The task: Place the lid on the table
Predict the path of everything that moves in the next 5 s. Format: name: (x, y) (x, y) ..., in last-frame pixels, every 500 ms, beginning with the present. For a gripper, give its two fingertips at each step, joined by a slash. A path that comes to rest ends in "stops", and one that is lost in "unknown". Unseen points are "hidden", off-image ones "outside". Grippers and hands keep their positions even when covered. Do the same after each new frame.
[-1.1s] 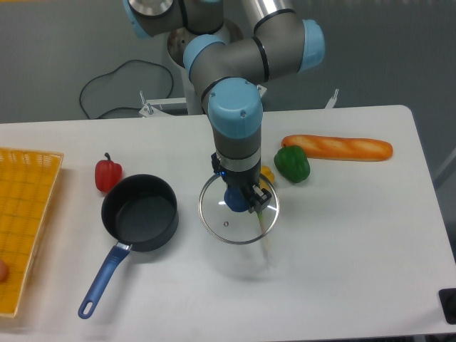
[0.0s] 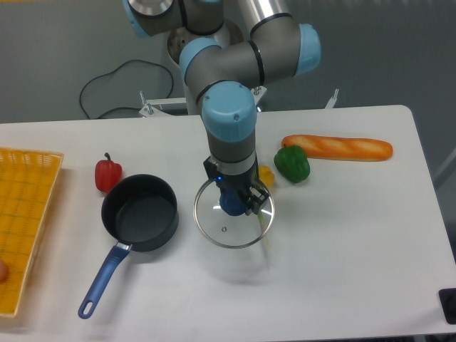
glass lid with blue knob: (234, 212) (225, 225) (217, 246) (214, 252) (211, 258) (211, 261) (212, 264) (212, 265) stops
gripper: (248, 210)/(230, 195) (239, 221)/(218, 209) (233, 239)/(210, 232) (229, 247)/(207, 239) (225, 254)/(204, 246) (226, 257)/(204, 248) (227, 261)/(206, 253) stops

